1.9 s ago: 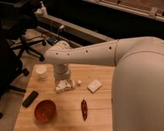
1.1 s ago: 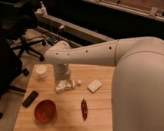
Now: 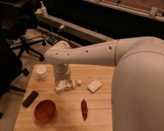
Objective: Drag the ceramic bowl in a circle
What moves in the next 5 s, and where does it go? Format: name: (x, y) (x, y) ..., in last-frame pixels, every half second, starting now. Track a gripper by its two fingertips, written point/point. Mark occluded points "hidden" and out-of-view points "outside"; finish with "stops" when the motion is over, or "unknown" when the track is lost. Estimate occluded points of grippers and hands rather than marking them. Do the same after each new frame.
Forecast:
red-brown ceramic bowl: (45, 111) (45, 111) (45, 111) (45, 111) (45, 111) (45, 111) (43, 108) (46, 100) (55, 93) (63, 92) (70, 96)
robot's right gripper: (58, 86)/(74, 84) (52, 89)/(69, 87) (46, 100)/(63, 96) (43, 108)/(59, 103) (45, 109)/(60, 102) (47, 112)/(62, 105) (51, 104)/(56, 102) (50, 101)/(54, 99) (61, 93)/(64, 92) (74, 92)/(77, 91) (79, 96)/(82, 94)

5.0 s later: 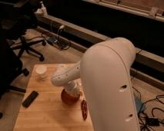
red-brown ceramic bowl: (70, 96) (57, 103) (44, 110) (36, 113) (49, 104) (63, 95) (63, 105) (50, 122) (34, 125) (32, 112) (40, 107)
robot's right gripper: (79, 96)/(82, 94) (71, 109)/(74, 107) (52, 113)/(55, 110) (42, 106)/(45, 103) (49, 94)/(52, 92) (70, 92)/(73, 90) (74, 99)/(77, 97) (60, 116)/(62, 112) (37, 120)/(39, 116) (38, 106)/(41, 103) (52, 95)/(54, 92)

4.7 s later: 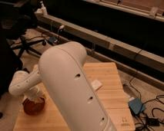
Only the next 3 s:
red-brown ceramic bowl: (34, 105) (44, 108) (53, 110) (63, 113) (47, 127) (37, 125) (34, 117)
robot's right gripper: (43, 101)/(45, 98) (58, 93)/(60, 91) (73, 97)/(75, 95) (70, 106)/(72, 103) (55, 119)/(58, 115) (44, 118)/(47, 114) (42, 110)/(46, 107)

